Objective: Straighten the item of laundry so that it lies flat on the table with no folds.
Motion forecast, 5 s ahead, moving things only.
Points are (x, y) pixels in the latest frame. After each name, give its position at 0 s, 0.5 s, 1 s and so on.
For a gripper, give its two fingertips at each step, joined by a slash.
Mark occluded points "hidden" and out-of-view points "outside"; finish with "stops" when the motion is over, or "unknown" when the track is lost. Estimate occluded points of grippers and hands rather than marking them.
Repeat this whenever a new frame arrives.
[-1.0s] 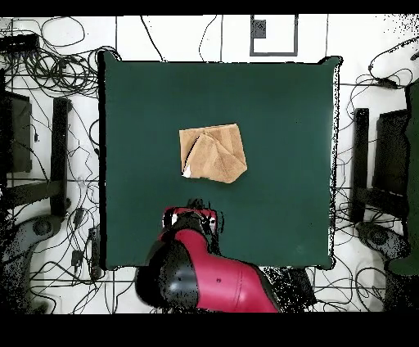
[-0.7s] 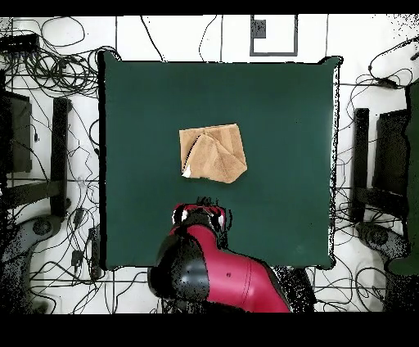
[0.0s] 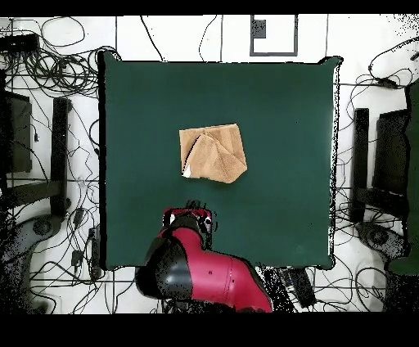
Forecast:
gripper: (196, 201)/(197, 202) (193, 203)/(208, 204) (202, 204)/(216, 206) (196, 206)/(209, 208) (189, 202)/(203, 204) (182, 198)/(196, 199) (189, 199)/(205, 201) (192, 194)/(207, 196) (196, 186)/(211, 188) (202, 176)/(217, 178) (216, 168)/(231, 172)

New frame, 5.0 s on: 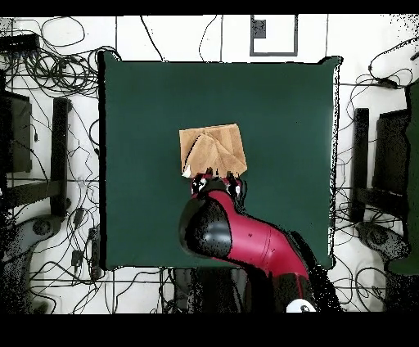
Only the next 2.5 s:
gripper: (216, 169)/(230, 172) (216, 171)/(231, 174) (217, 171)/(231, 175) (219, 172)/(233, 175) (222, 177)/(236, 181) (221, 191)/(235, 195)

